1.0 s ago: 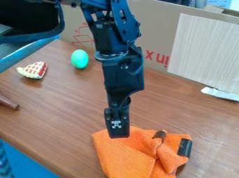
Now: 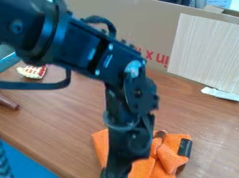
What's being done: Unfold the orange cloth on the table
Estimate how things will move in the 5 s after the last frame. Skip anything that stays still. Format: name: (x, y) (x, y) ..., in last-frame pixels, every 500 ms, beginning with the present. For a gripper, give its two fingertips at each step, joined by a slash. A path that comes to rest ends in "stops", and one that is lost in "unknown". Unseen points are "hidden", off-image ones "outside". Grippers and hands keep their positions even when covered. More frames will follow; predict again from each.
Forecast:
orange cloth: (139, 156) (139, 156) (139, 156) (139, 156) (139, 156) (139, 156) (139, 156) (139, 154) (140, 143) (137, 131) (131, 126)
black robot gripper: outside outside outside outside outside outside outside (155, 160)/(156, 157) (151, 116)/(153, 113) (139, 86)/(141, 84) (125, 75)/(127, 73)

